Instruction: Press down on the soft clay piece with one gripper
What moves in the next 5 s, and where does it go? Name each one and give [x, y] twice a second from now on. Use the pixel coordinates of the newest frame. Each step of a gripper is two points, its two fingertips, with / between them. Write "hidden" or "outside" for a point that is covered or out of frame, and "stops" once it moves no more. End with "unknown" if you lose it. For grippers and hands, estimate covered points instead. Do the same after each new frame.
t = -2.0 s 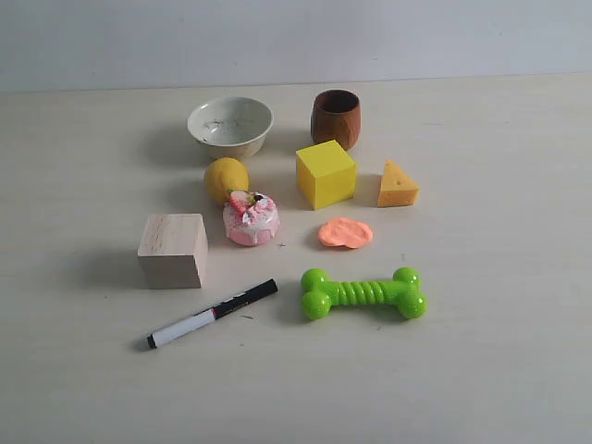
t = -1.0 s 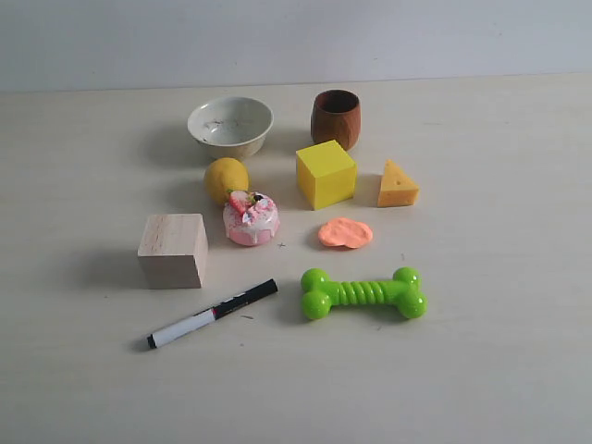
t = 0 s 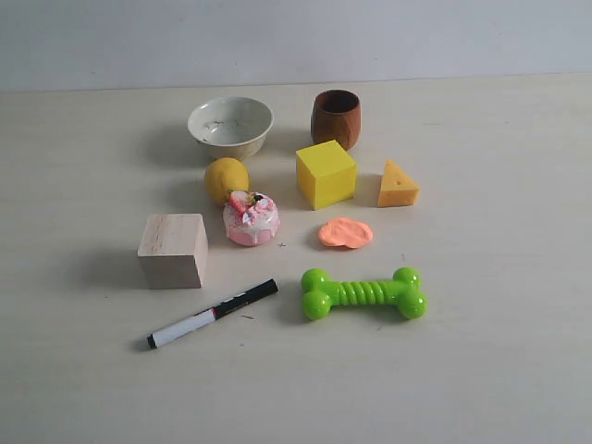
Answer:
robot's right gripper: outside [575, 18]/[576, 19] [409, 121]/[410, 121] [390, 161]/[390, 161] [355, 119]/[355, 119] [347, 175]/[348, 175] [350, 202]/[351, 202] [349, 219]/[349, 219] [345, 222]/[345, 222] [346, 235]/[346, 236] [345, 237]/[345, 237]

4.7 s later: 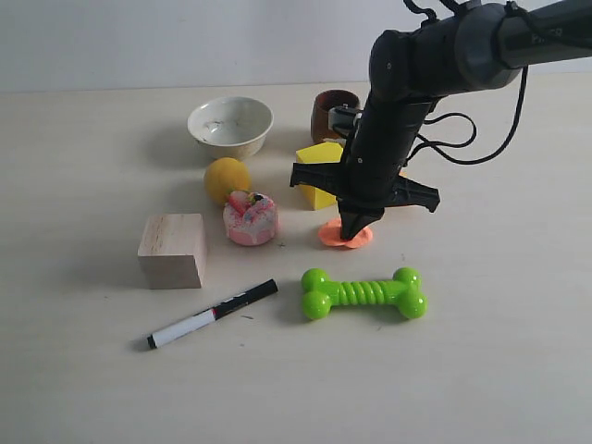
robot's right gripper: [345, 234]/[346, 235] [344, 240]/[344, 240] [342, 243]/[342, 243] [342, 245]/[343, 245] [318, 240]/[353, 248] [317, 240]/[353, 248] [320, 242]/[351, 249] [322, 236]/[352, 242] [323, 224]/[354, 229] [327, 237]/[345, 240] [331, 239]/[341, 241]

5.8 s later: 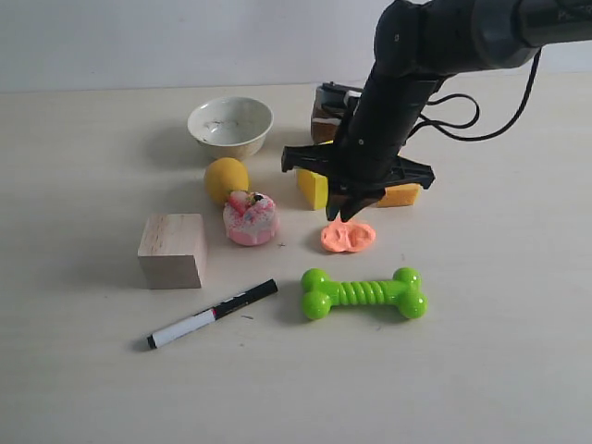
robot's right gripper: [328, 213]/[341, 215] [375, 147]/[375, 147] outside outside outside outside outside outside outside stops

